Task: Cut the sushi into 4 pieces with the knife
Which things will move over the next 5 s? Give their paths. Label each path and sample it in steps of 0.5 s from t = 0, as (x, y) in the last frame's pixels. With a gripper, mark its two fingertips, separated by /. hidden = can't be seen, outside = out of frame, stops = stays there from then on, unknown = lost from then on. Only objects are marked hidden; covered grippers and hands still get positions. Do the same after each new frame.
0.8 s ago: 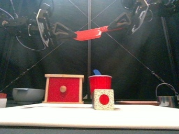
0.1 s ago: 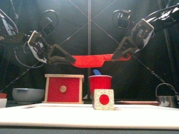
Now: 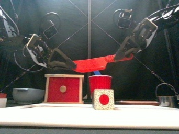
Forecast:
red plastic knife: (100, 63) (104, 76) (107, 82) (109, 92) (110, 94) (110, 86) (110, 81) (109, 91) (110, 96) (108, 84) (110, 75)
left gripper: (76, 67)/(75, 66) (78, 78)/(77, 77) (80, 83)/(78, 81) (81, 93)/(80, 91) (82, 95)/(80, 94) (82, 88)/(81, 86) (82, 83)/(80, 81) (79, 94)/(78, 93) (81, 99)/(80, 97) (80, 86)/(79, 84) (79, 76)/(78, 75)
right gripper: (115, 60)/(116, 61) (123, 75)/(124, 76) (126, 82)/(126, 83) (128, 93)/(127, 93) (130, 96)/(129, 96) (130, 87)/(130, 88) (130, 82)/(130, 83) (129, 91)/(128, 92) (131, 99)/(130, 99) (128, 85)/(128, 86) (132, 76)/(132, 77)

